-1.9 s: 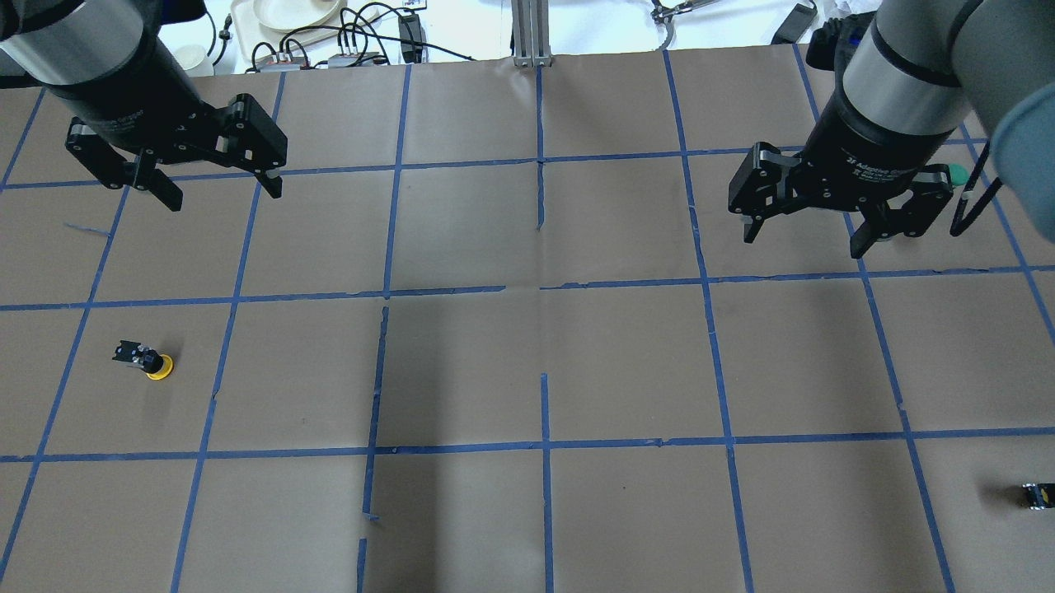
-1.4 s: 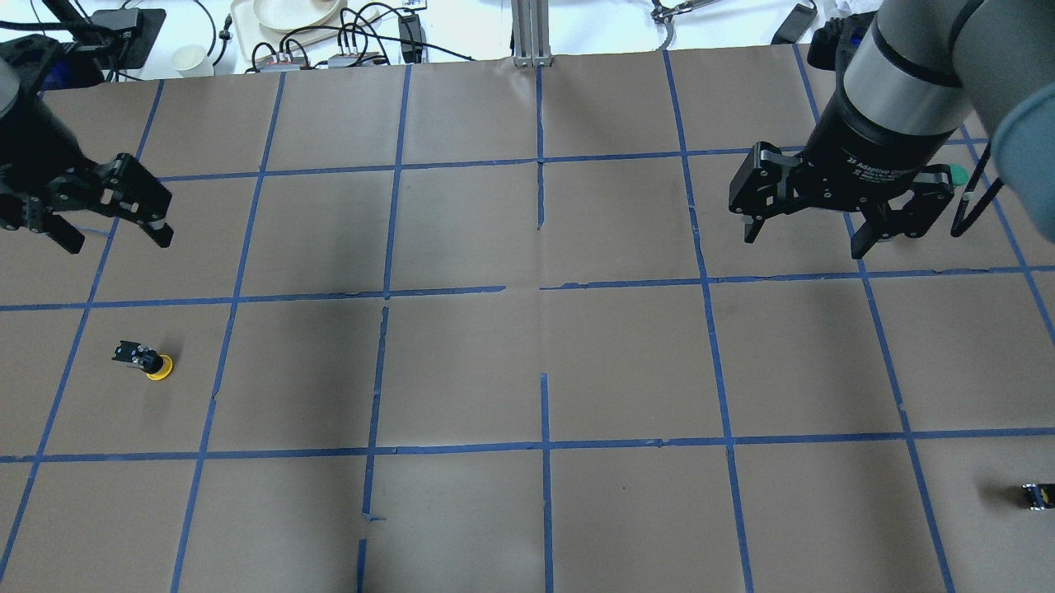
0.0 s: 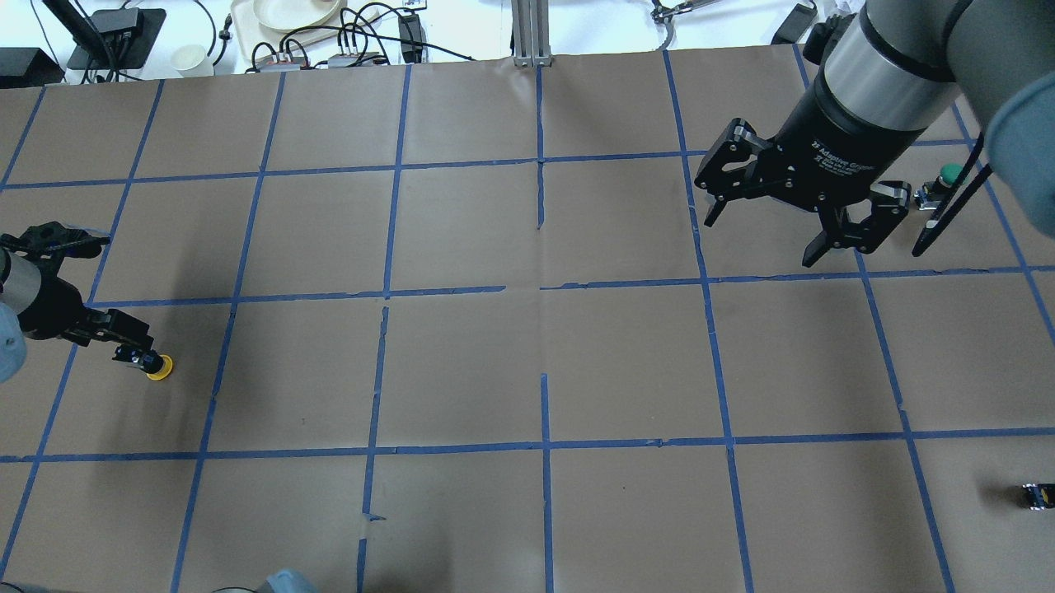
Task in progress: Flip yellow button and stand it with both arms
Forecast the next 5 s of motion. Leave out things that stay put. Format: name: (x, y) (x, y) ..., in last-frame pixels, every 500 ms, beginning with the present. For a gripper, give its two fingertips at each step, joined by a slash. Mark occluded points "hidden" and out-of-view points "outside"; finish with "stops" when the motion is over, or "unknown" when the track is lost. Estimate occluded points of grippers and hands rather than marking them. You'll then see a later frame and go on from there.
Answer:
yellow push button: (143, 359) (143, 359) (143, 359) (142, 353) (176, 325) (256, 275) (355, 219) (434, 170) (456, 120) (460, 109) (462, 112)
robot's left gripper: (89, 340)/(147, 344) (102, 347)/(158, 353) (113, 348)/(162, 354) (127, 346)/(150, 349) (148, 317)/(171, 318) (240, 266)/(259, 260) (346, 215)/(358, 197) (425, 169)/(432, 139) (448, 123)/(448, 86) stops
robot's right gripper: (713, 220)/(801, 257) (686, 200)/(765, 251) (673, 191)/(745, 249) (654, 179)/(720, 244) (617, 152)/(668, 229) (591, 137)/(629, 219) (576, 121)/(604, 206) (550, 102)/(571, 192) (532, 110)/(552, 201) (513, 77)/(530, 175) (502, 69)/(517, 166)

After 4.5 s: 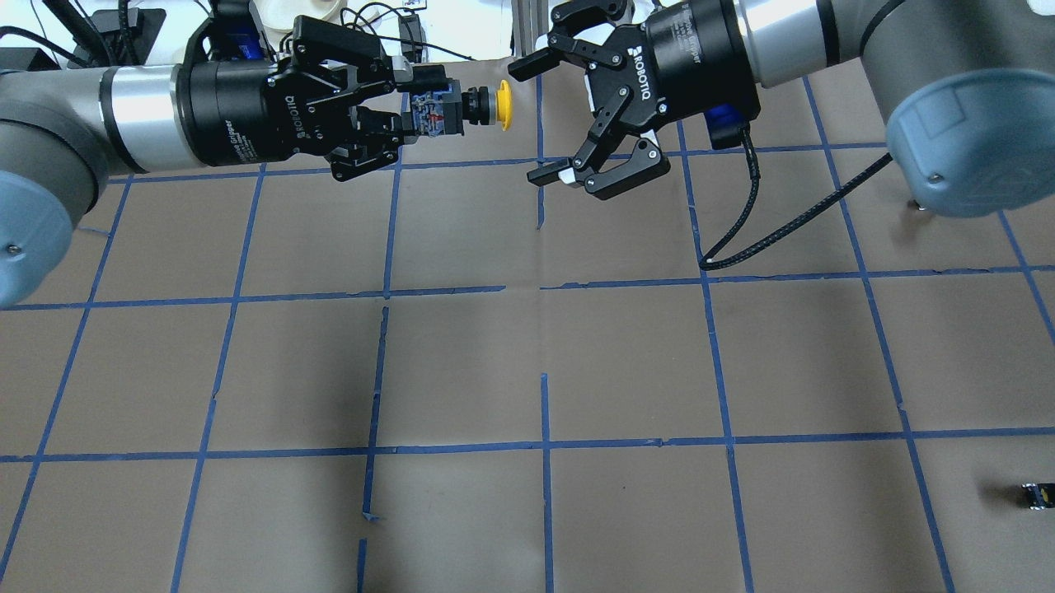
yellow push button: (460, 109) (461, 112) (462, 112) (462, 112) (464, 110) (466, 107) (521, 90) (624, 138) (754, 205) (885, 273) (954, 300)
robot's left gripper: (452, 116)/(450, 78) (453, 120)/(451, 83) (453, 120)/(451, 82) (454, 120)/(451, 82) (454, 121)/(452, 83) (447, 140)/(443, 69) (427, 192)/(441, 121) (368, 256)/(411, 215) (272, 234)/(337, 218) (209, 209)/(291, 209) (202, 224)/(287, 220)
robot's right gripper: (514, 79)/(530, 176) (502, 69)/(518, 166) (498, 71)/(510, 158) (489, 85)/(496, 137) (489, 91)/(495, 134) (492, 89)/(498, 132) (549, 71)/(553, 113) (644, 114)/(655, 151) (757, 186)/(778, 214) (886, 254)/(916, 275) (952, 278)/(980, 298)

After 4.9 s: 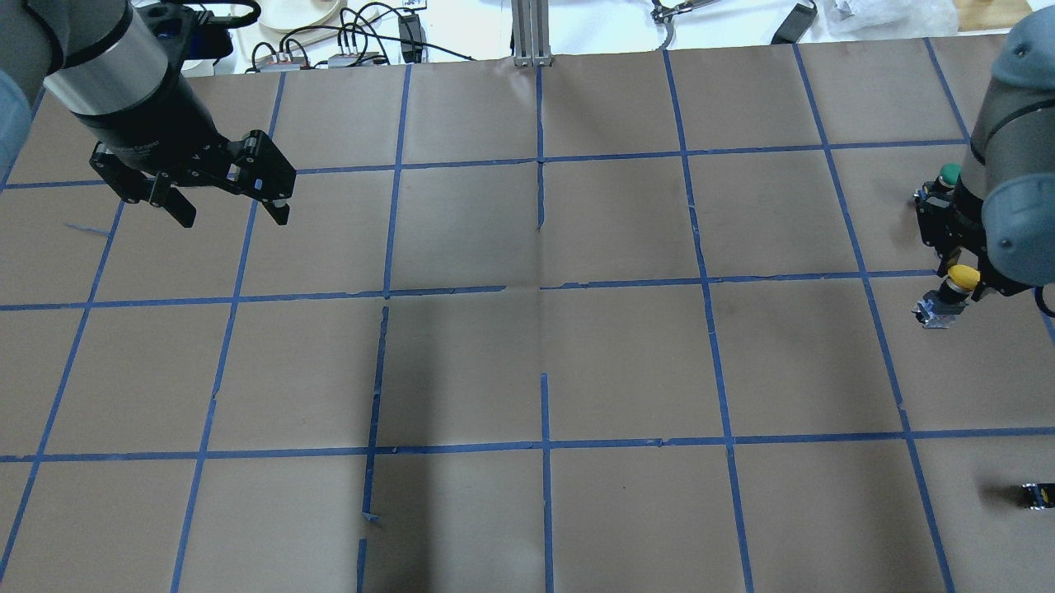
yellow push button: (948, 296) (968, 306) hidden hidden hidden hidden (989, 326) stops
robot's left gripper: (197, 220)/(283, 216) (207, 227)/(292, 223) (205, 222)/(289, 217) (202, 216)/(287, 211) (197, 211)/(282, 207) (196, 211)/(281, 207) (193, 209)/(279, 206) (191, 208)/(277, 204) (184, 205)/(270, 201) (181, 195)/(268, 192) (179, 188)/(266, 186)
robot's right gripper: (947, 273)/(977, 294) (975, 284)/(1001, 304) (990, 286)/(1013, 306) (997, 286)/(1020, 306) (989, 299)/(1012, 318) (979, 288)/(1028, 326) (978, 273)/(1043, 316) (972, 225)/outside (893, 179)/(992, 206) (773, 211)/(877, 224) (735, 236)/(830, 254)

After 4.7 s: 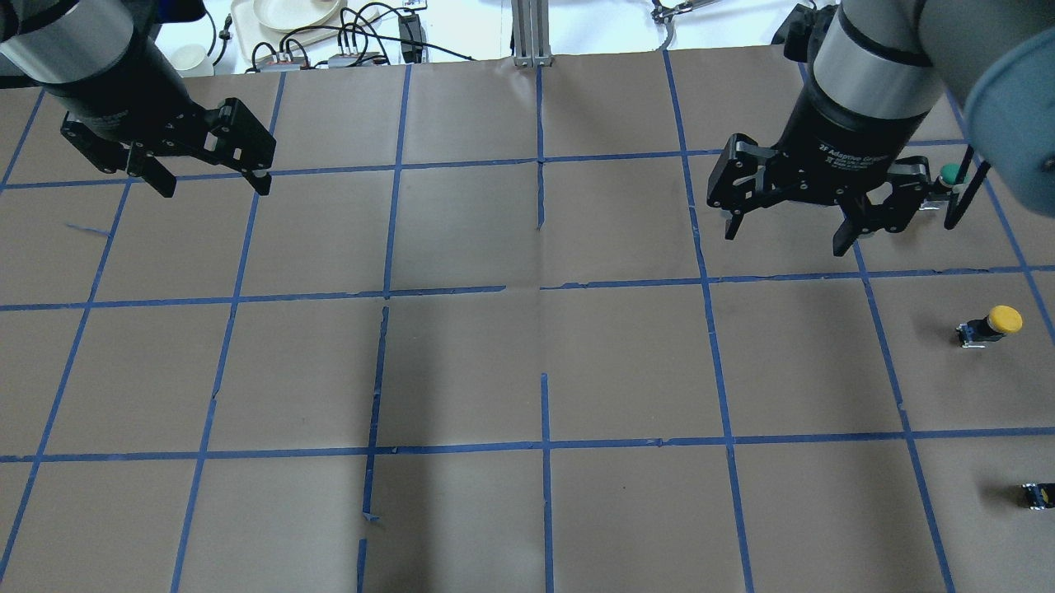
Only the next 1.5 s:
robot's right gripper: (736, 231)/(835, 247) (753, 233)/(848, 251) (764, 233)/(860, 251) (765, 233)/(860, 252)

